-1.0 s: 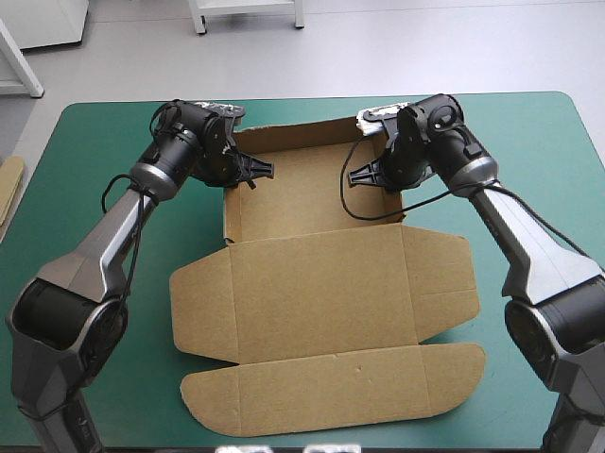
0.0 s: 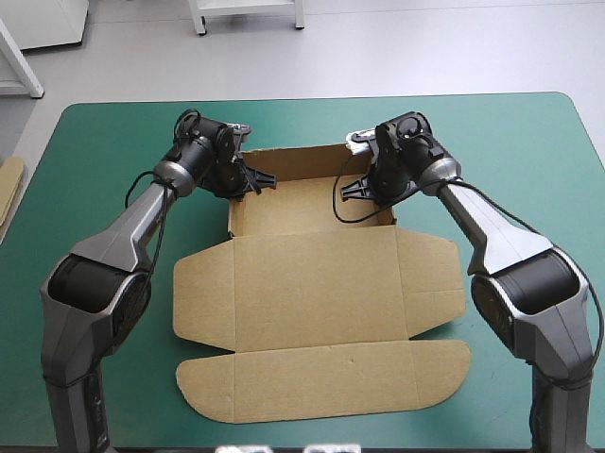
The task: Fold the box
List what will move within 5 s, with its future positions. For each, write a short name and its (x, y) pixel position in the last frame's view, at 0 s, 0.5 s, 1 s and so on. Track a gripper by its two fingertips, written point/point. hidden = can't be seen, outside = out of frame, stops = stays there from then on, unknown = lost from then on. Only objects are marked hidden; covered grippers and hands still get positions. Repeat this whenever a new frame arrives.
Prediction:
brown cardboard box with open lid: (319, 288) (319, 289) (320, 290) (320, 290) (320, 290) (320, 290) (320, 290) (320, 290) (330, 285) (358, 271) (400, 255)
left gripper: (232, 198)/(239, 198) (228, 195)/(246, 195) (230, 181)/(260, 182) (245, 169)/(272, 175) (264, 170)/(282, 187) (181, 248)/(215, 268) (159, 260)/(196, 278) (140, 270)/(179, 284) (128, 277)/(168, 288) stops
right gripper: (379, 201)/(387, 200) (372, 202)/(389, 199) (362, 196)/(391, 189) (366, 179)/(394, 172) (372, 164)/(401, 157) (372, 164)/(401, 158) (370, 176)/(397, 169) (368, 187)/(394, 181) (378, 193)/(400, 188) (413, 187)/(426, 185) (466, 181)/(473, 181)

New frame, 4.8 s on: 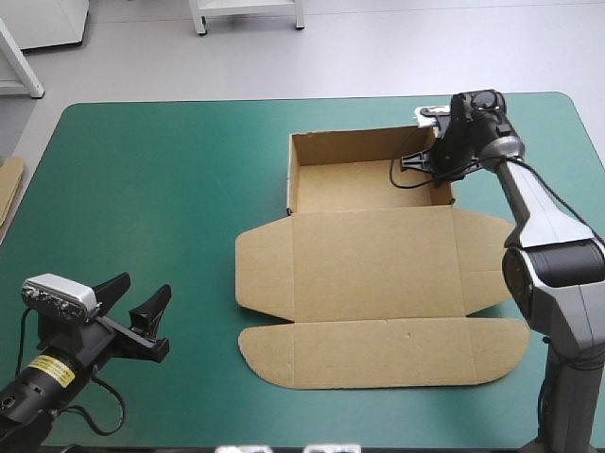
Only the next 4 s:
brown cardboard box with open lid: (376, 261) (443, 243) (494, 240) (528, 243) (527, 243) stops
right gripper: (436, 182)/(442, 182) (523, 178)/(529, 179) (587, 190)/(594, 192) outside outside outside outside outside (406, 221)/(406, 210)

